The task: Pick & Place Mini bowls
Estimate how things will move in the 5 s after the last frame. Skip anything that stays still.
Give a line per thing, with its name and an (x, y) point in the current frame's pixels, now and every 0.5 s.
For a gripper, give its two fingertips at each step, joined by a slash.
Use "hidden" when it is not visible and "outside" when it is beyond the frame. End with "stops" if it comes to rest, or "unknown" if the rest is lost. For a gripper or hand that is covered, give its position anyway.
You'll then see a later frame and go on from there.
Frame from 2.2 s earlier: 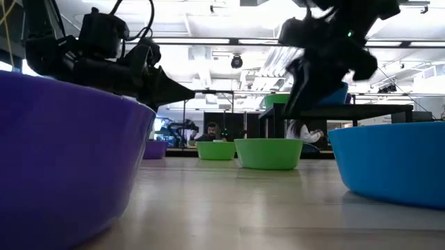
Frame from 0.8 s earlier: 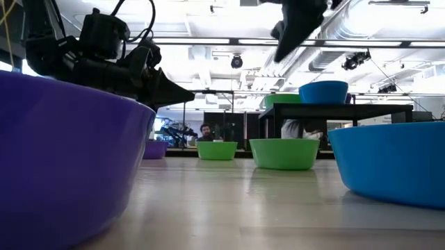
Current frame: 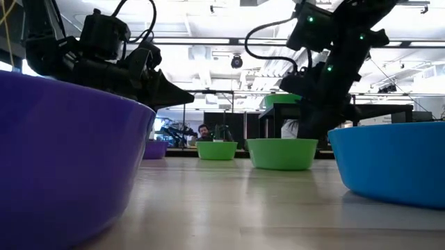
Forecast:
green mini bowl: (282, 153) (277, 153) (282, 154) (278, 113) (274, 71) (279, 73) (283, 87) (283, 92) (283, 96) stops
robot's right gripper: (299, 143)/(306, 145) (295, 148)/(299, 149) (294, 153)/(294, 154) (268, 109)/(269, 109) (267, 55)/(267, 55) (290, 79)/(290, 79) (289, 90)/(290, 90) (292, 96)/(292, 96) (289, 95)/(291, 96) (290, 86)/(291, 87) (270, 61)/(271, 61)

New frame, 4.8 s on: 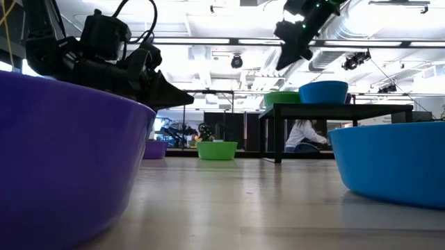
robot's left gripper: (194, 100)/(194, 99) (194, 100)/(194, 99) (194, 99)/(194, 99) (205, 94)/(205, 94) (217, 95)/(217, 95) (208, 99)/(208, 99) (166, 87)/(164, 84) (125, 82)/(113, 55) (87, 133)/(66, 113) (83, 144)/(66, 133) (61, 138)/(56, 135)
robot's right gripper: (277, 69)/(277, 70) (273, 42)/(273, 42) (297, 39)/(297, 39) (322, 53)/(322, 53) (326, 47)/(326, 47) stops

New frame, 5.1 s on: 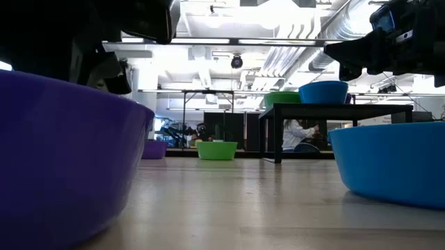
purple mini bowl: (63, 159) (53, 150) (150, 120) (255, 110) (266, 142) (268, 152) (268, 153) (268, 153) (268, 153) (269, 153) (275, 142)
robot's left gripper: (53, 137)/(48, 134) (52, 158)/(51, 157) (168, 128)/(168, 128) (245, 115)/(245, 115) (258, 138)/(258, 137) (252, 133)/(254, 132) (236, 109)/(236, 109) (211, 97)/(211, 97) (210, 100)/(210, 100) (209, 103)/(209, 103) (209, 106)/(209, 106)
robot's right gripper: (325, 49)/(325, 49) (324, 50)/(324, 50) (324, 51)/(323, 51) (322, 56)/(322, 56) (320, 58)/(320, 58) (320, 60)/(320, 60) (313, 62)/(313, 62) (299, 65)/(298, 66) (296, 97)/(290, 98) (299, 150)/(286, 145) (292, 159)/(291, 159)

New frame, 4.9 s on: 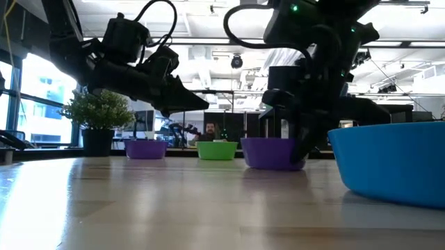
purple mini bowl: (275, 153) (277, 97) (300, 57) (318, 49) (328, 80) (329, 83) (330, 87) (331, 90) (332, 92) (333, 94) (333, 97)
robot's right gripper: (293, 162)/(292, 161) (291, 99)/(291, 99) (302, 18)/(302, 18) (319, 51)/(319, 51) (327, 86)/(327, 86) (327, 89)/(327, 89) (327, 89)/(327, 89) (326, 89)/(326, 89) (330, 97)/(330, 97) (327, 90)/(328, 90) (325, 88)/(325, 88)

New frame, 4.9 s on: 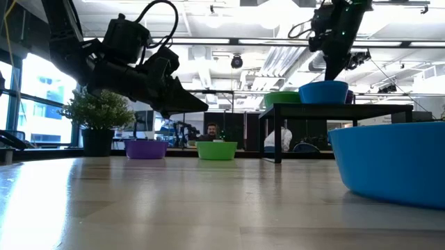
green mini bowl: hidden hidden hidden hidden hidden hidden hidden hidden (352, 130) (311, 142) (298, 149)
robot's left gripper: (208, 108)/(208, 108) (205, 96)/(205, 96) (205, 96)/(205, 96) (204, 97)/(204, 97) stops
robot's right gripper: (325, 85)/(326, 86) (317, 53)/(317, 53) (338, 47)/(338, 47) (384, 52)/(382, 55) outside outside outside outside (358, 115)/(358, 115) (333, 140)/(333, 140) (323, 127)/(331, 130)

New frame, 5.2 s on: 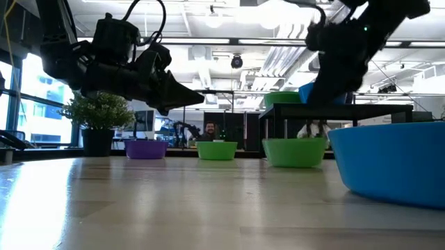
green mini bowl: (294, 152) (295, 152) (294, 142) (293, 117) (281, 35) (281, 69) (282, 80) (283, 89) (283, 92) stops
robot's left gripper: (204, 99)/(204, 99) (204, 100)/(204, 100) (204, 100)/(204, 100) (204, 100)/(204, 100) (204, 100)/(204, 100) (204, 100)/(204, 100) (204, 100)/(204, 100) (204, 100)/(204, 100) (204, 100)/(204, 100) (202, 107)/(202, 107) (201, 108)/(201, 108)
robot's right gripper: (308, 105)/(312, 109) (301, 142)/(296, 139) (298, 153)/(297, 153) (295, 108)/(295, 108) (279, 21)/(279, 21) (277, 61)/(277, 61) (278, 78)/(278, 79) (280, 85)/(280, 85) (279, 84)/(280, 85) (272, 70)/(272, 70) (271, 31)/(271, 31)

